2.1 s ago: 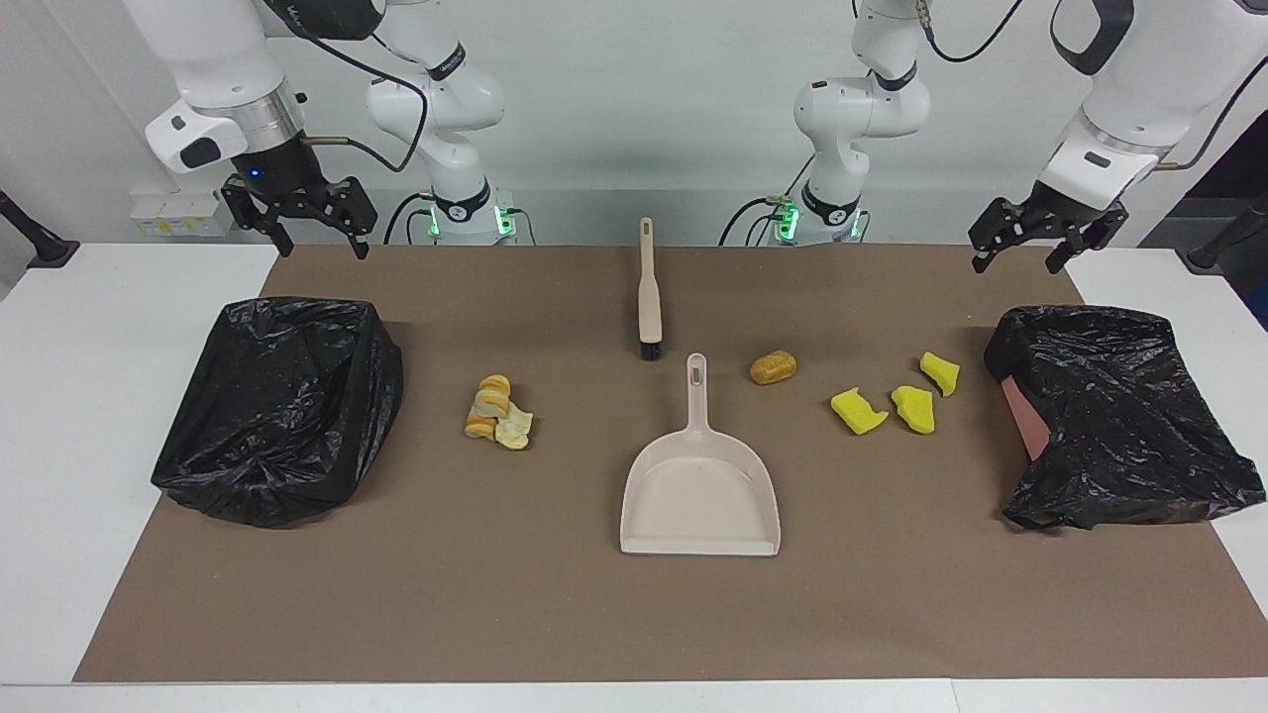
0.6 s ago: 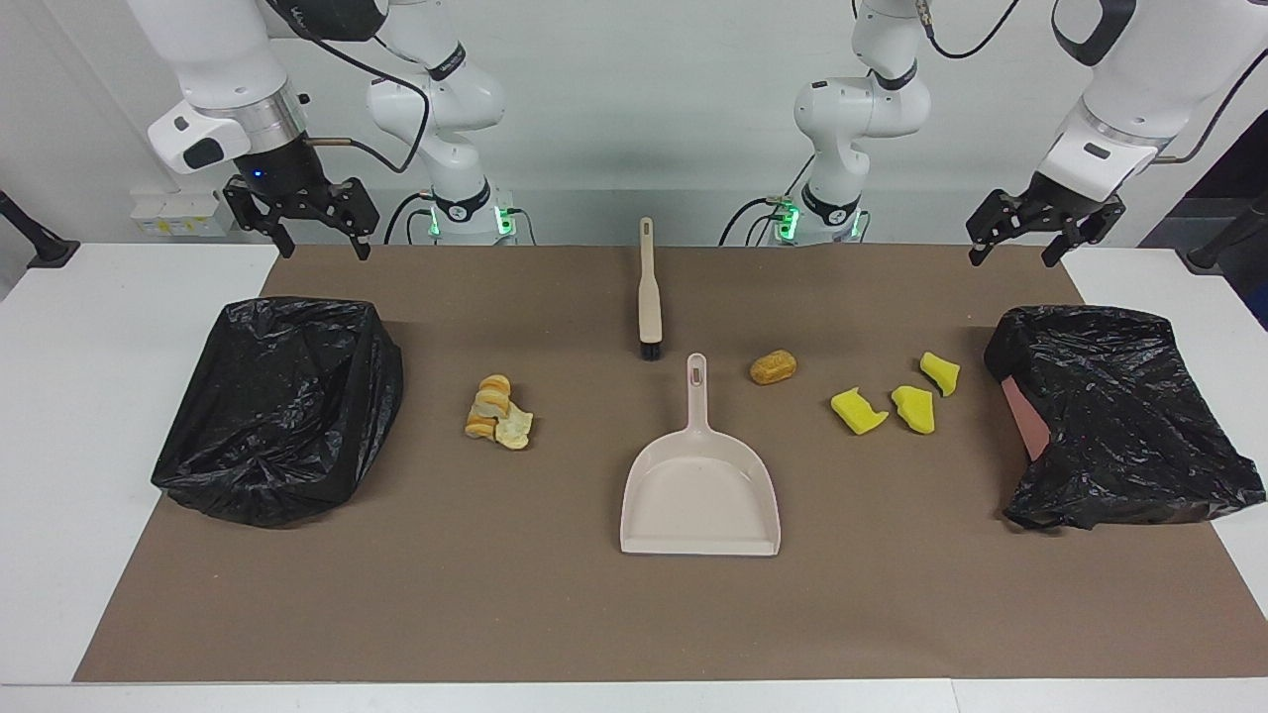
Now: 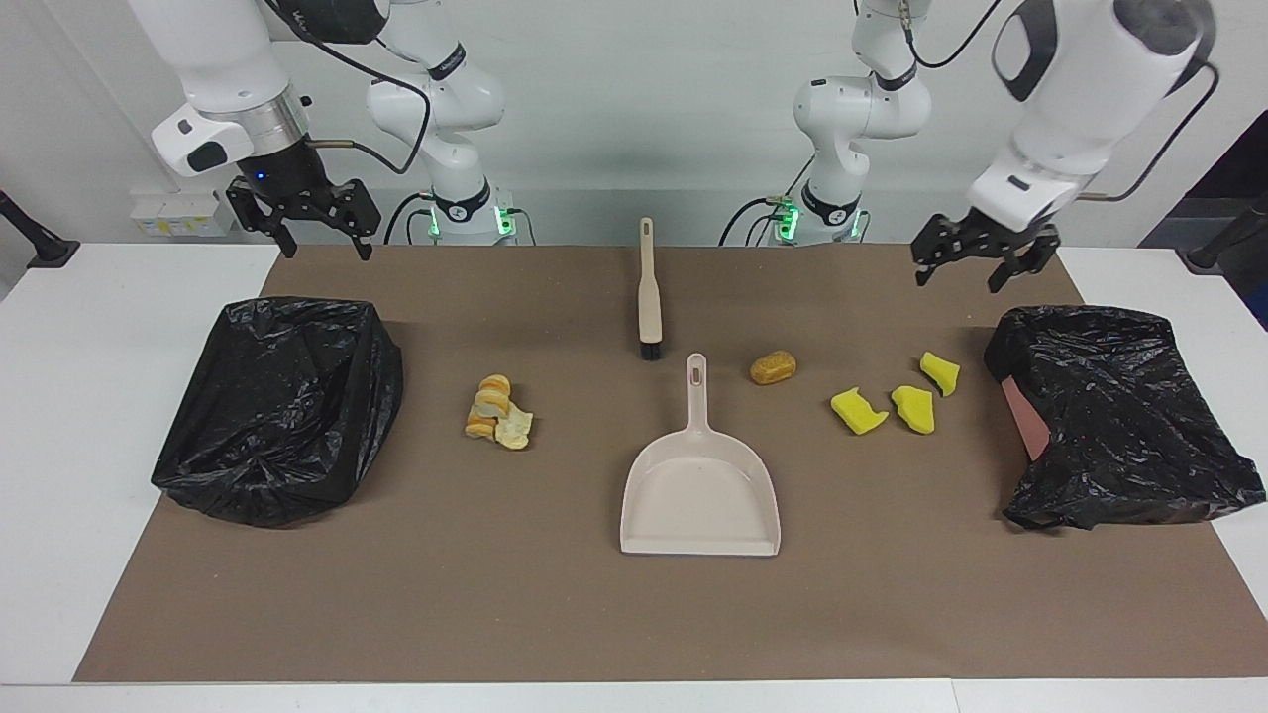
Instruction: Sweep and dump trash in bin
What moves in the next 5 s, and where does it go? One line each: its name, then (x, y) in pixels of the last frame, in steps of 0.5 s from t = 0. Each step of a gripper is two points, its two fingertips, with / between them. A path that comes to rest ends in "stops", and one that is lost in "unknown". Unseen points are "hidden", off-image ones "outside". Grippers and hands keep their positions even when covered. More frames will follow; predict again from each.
beige hand brush: (648, 293) (648, 293) (648, 293) (648, 293) (648, 293) (648, 293) (648, 293) (647, 294) (655, 297) (719, 299) (812, 321)
robot's left gripper: (878, 299)/(943, 307) (776, 312)/(835, 320) (687, 296)/(739, 303) (634, 267)/(681, 274) (628, 262)/(674, 267) (626, 260)/(672, 264) (630, 260)/(673, 269) (642, 267)/(658, 270) (659, 258)/(672, 260) (709, 260)/(722, 260) (778, 288)/(792, 286)

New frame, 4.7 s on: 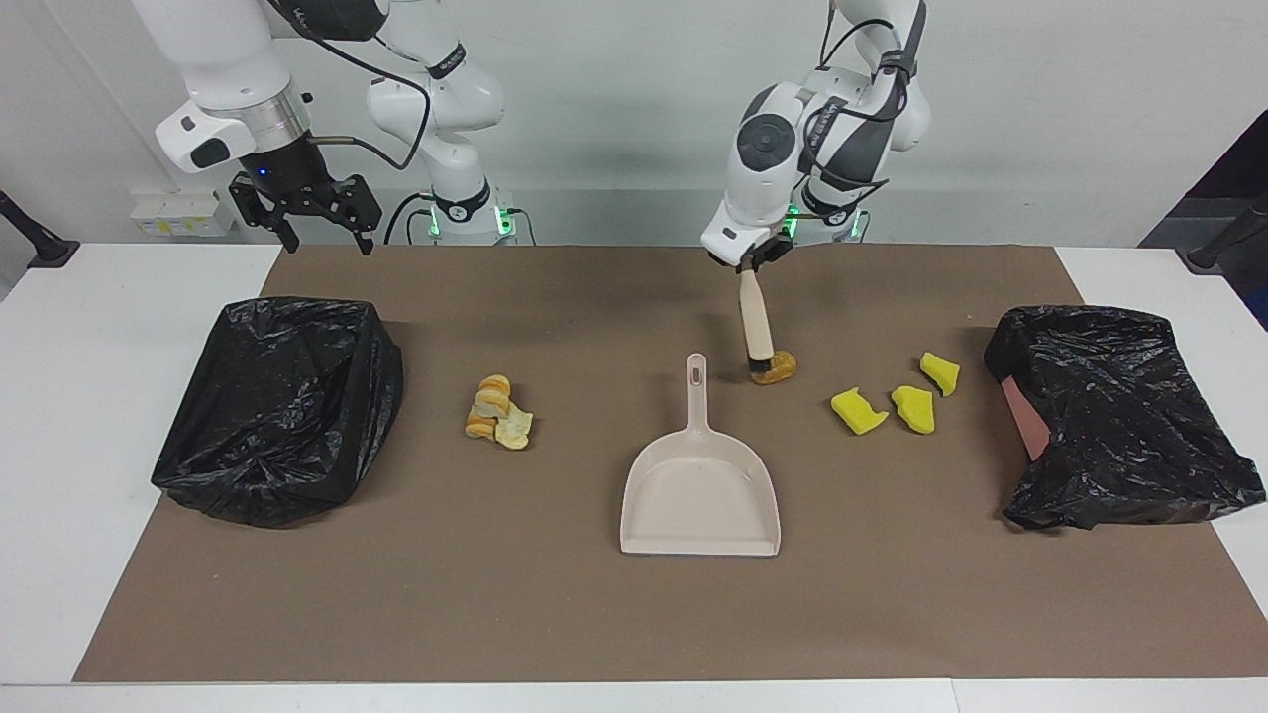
beige hand brush: (753, 311) (862, 329) (955, 344) (975, 346) (934, 365) (912, 375) (854, 374) (836, 373) stops
yellow-green sponge piece: (858, 410) (858, 410) (858, 410) (858, 410) (858, 410) (848, 412) (789, 408) (768, 406) stops
yellow-green sponge piece: (913, 408) (913, 408) (913, 408) (913, 408) (910, 411) (895, 417) (831, 416) (810, 414) stops
small yellow sponge piece: (939, 372) (939, 372) (939, 372) (939, 372) (915, 371) (897, 375) (838, 374) (820, 373) stops
robot's left gripper: (736, 270)/(750, 269) (829, 304)/(843, 300) (923, 321)/(936, 315) (931, 323)/(944, 319) (907, 335)/(921, 333) (870, 347)/(883, 347) (835, 344)/(848, 345) (819, 341)/(832, 342) stops
robot's right gripper: (297, 248)/(365, 251) (309, 250)/(378, 251) (413, 259)/(481, 258) (527, 325)/(590, 325) (613, 354)/(671, 356) (656, 385)/(711, 384) (670, 391)/(723, 385) (661, 402)/(714, 396) (672, 409)/(702, 406) (676, 416)/(694, 411) (620, 430)/(636, 418)

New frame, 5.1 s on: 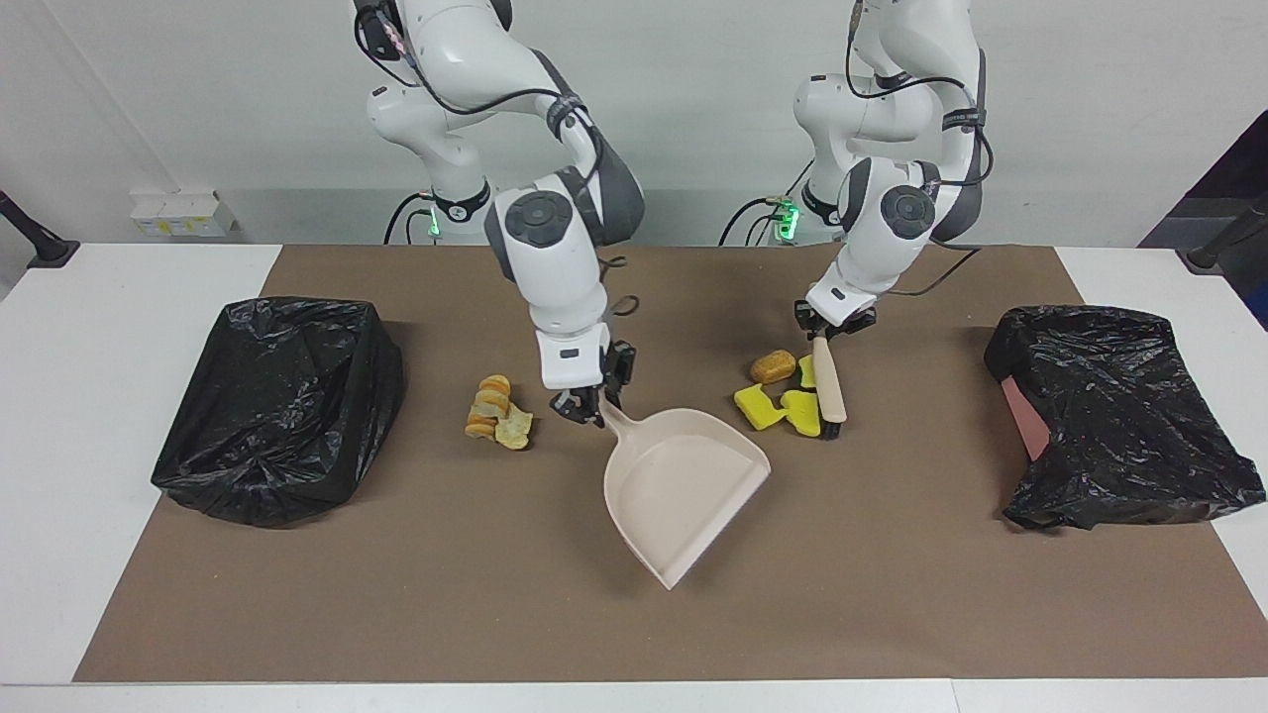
beige hand brush: (826, 370) (815, 365) (809, 359) (793, 354) (725, 341) (700, 341) (718, 322) (785, 330) (787, 380) (724, 363) (736, 368)
beige dustpan: (676, 481) (656, 418) (656, 386) (662, 384) (666, 382) (666, 382) (666, 382) (676, 386) stops
brown potato-like lump: (773, 366) (765, 366) (761, 366) (743, 367) (660, 372) (656, 386) (656, 386) (663, 383) (681, 368) (658, 366) (660, 366)
yellow-green sponge piece: (759, 406) (751, 406) (749, 406) (741, 411) (711, 434) (717, 432) (717, 432) (717, 422) (717, 422) (686, 420) (685, 420)
yellow-green sponge piece: (800, 412) (793, 406) (791, 406) (778, 404) (721, 404) (708, 414) (739, 403) (753, 398) (750, 398) (690, 379) (697, 382)
small yellow sponge piece: (810, 370) (801, 365) (795, 363) (775, 359) (693, 351) (670, 351) (687, 351) (709, 356) (709, 356) (688, 353) (693, 354)
robot's left gripper: (810, 339)/(823, 340) (796, 333)/(810, 334) (789, 330)/(802, 329) (763, 323)/(776, 322) (707, 311)/(720, 312) (681, 307)/(694, 308) (720, 272)/(733, 272) (764, 286)/(778, 286) (771, 347)/(784, 348) (713, 326)/(727, 328) (749, 343)/(762, 343)
robot's right gripper: (604, 426)/(619, 413) (576, 401)/(582, 385) (583, 378)/(583, 362) (600, 372)/(602, 357) (601, 372)/(602, 357) (602, 371)/(604, 356) (602, 371)/(604, 356) (611, 366)/(614, 351) stops

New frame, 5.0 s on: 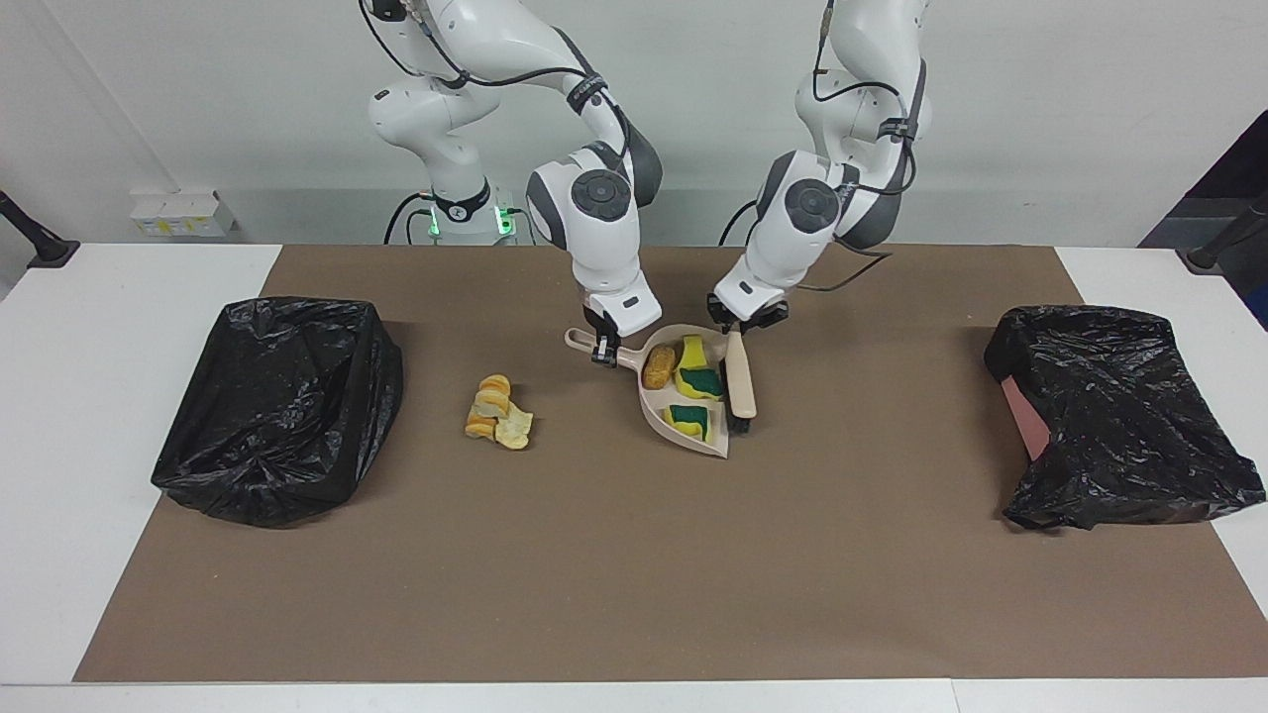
beige hand brush: (737, 368) (794, 382) (734, 334) (718, 309) (717, 307) (708, 307) stops
beige dustpan: (676, 386) (660, 394) (575, 385) (496, 382) (349, 366) (223, 343) (207, 339) (180, 343) (176, 346) (172, 341) (237, 314)
brown potato-like lump: (660, 366) (641, 372) (557, 359) (478, 355) (338, 340) (213, 317) (268, 330) (276, 347) stops
yellow-green sponge piece: (685, 420) (664, 431) (571, 428) (486, 426) (339, 412) (209, 383) (217, 384) (209, 390) (226, 402) (247, 416) (250, 416)
yellow-green sponge piece: (697, 382) (680, 390) (596, 385) (517, 382) (377, 370) (251, 347) (289, 369) (282, 386) stops
small yellow sponge piece: (693, 355) (676, 360) (598, 351) (523, 349) (387, 336) (266, 317) (305, 332) stops
robot's left gripper: (752, 344)/(765, 345) (773, 350)/(786, 349) (713, 305)/(726, 303) (694, 280)/(707, 278) (696, 281)/(709, 280) (691, 289)/(727, 285) (736, 326)/(784, 321) (832, 347)/(885, 349) (908, 333)/(965, 335) (953, 297)/(1017, 298) (970, 274)/(1040, 278)
robot's right gripper: (611, 366)/(614, 351) (591, 368)/(596, 353) (509, 350)/(518, 335) (352, 337)/(365, 321) (204, 312)/(220, 297) (126, 295)/(143, 281) (110, 299)/(122, 283) (85, 304)/(93, 286) (88, 308)/(93, 288) (94, 280)/(102, 261) (152, 250)/(165, 234)

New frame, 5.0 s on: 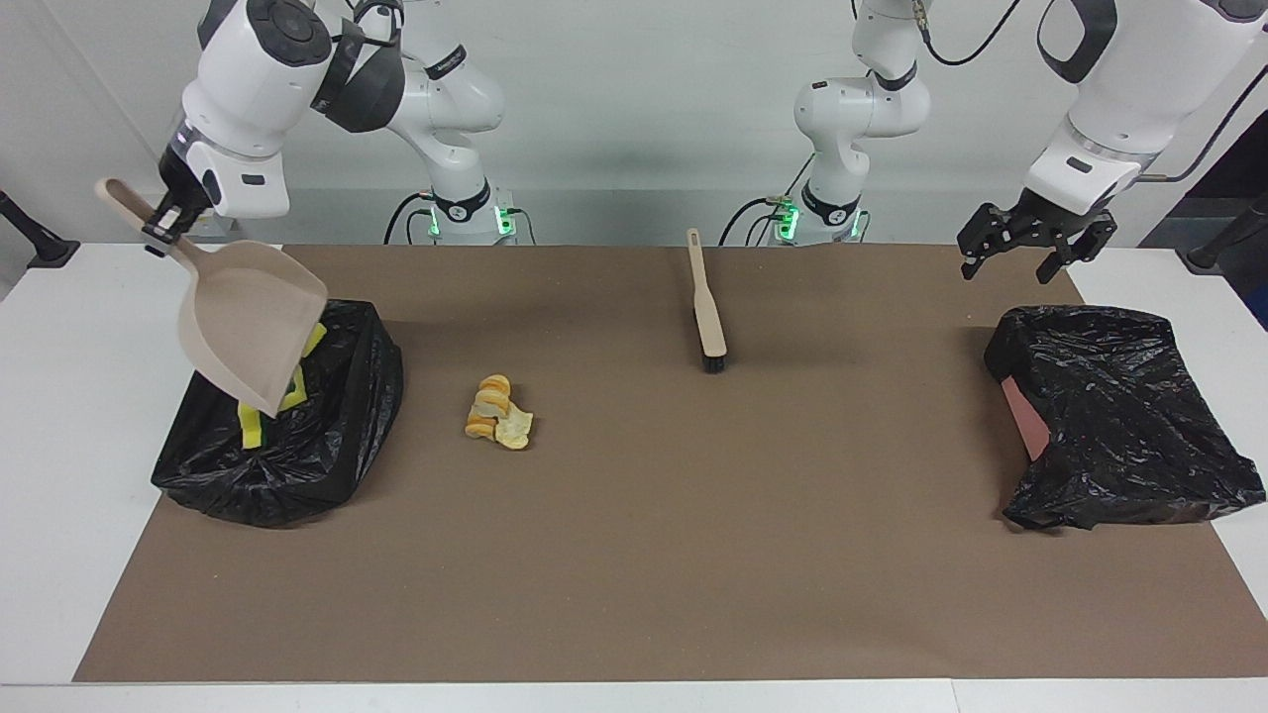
beige dustpan: (240, 313) (334, 345) (426, 375) (500, 406) (595, 444) (621, 455) (691, 482) (714, 497) stops
robot's left gripper: (970, 275)/(1040, 278) (971, 275)/(1040, 278) (971, 275)/(1041, 278) (972, 275)/(1042, 278) (973, 275)/(1043, 278) (973, 275)/(1043, 278) (971, 275)/(1040, 278) (970, 289)/(1041, 293) (940, 328)/(1010, 335) (889, 376)/(957, 385) (788, 429)/(849, 428)
robot's right gripper: (158, 252)/(171, 237) (242, 276)/(259, 264) (357, 296)/(377, 287) (458, 334)/(478, 328) (557, 364)/(576, 359) (616, 391)/(635, 387) (679, 413)/(698, 410) (686, 423)/(705, 419) (684, 424)/(706, 419) (656, 429)/(707, 418) (610, 341)/(670, 327)

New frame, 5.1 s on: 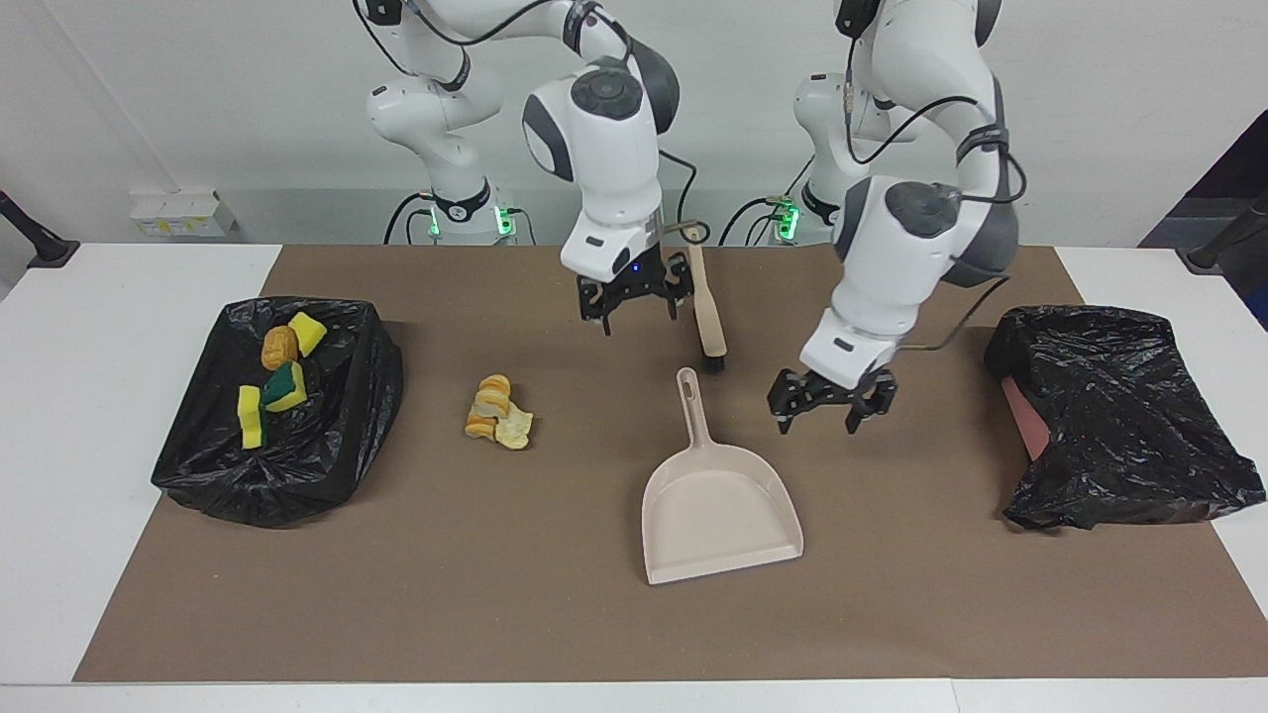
beige hand brush: (705, 305) (705, 305) (705, 305) (705, 305) (706, 305) (707, 303) (700, 299) (657, 301) (603, 304) (511, 338) (451, 384)
beige dustpan: (717, 501) (717, 501) (717, 501) (717, 501) (721, 501) (754, 501) (816, 499) (799, 473) (768, 439) (728, 409) (706, 397)
robot's left gripper: (769, 433)/(830, 431) (724, 423)/(783, 424) (696, 416)/(753, 418) (679, 421)/(719, 420) (694, 422)/(712, 421) (742, 412)/(761, 413) (831, 396)/(852, 401) (835, 387)/(850, 402) (826, 369)/(836, 385) (781, 360)/(788, 375) (773, 362)/(779, 378)
robot's right gripper: (613, 319)/(672, 305) (636, 261)/(686, 247) (663, 270)/(708, 257) (673, 275)/(717, 263) (686, 276)/(705, 270) (687, 271)/(700, 268) (675, 263)/(689, 260) (637, 248)/(651, 246) (570, 261)/(585, 261) (469, 301)/(485, 302) (423, 333)/(438, 334)

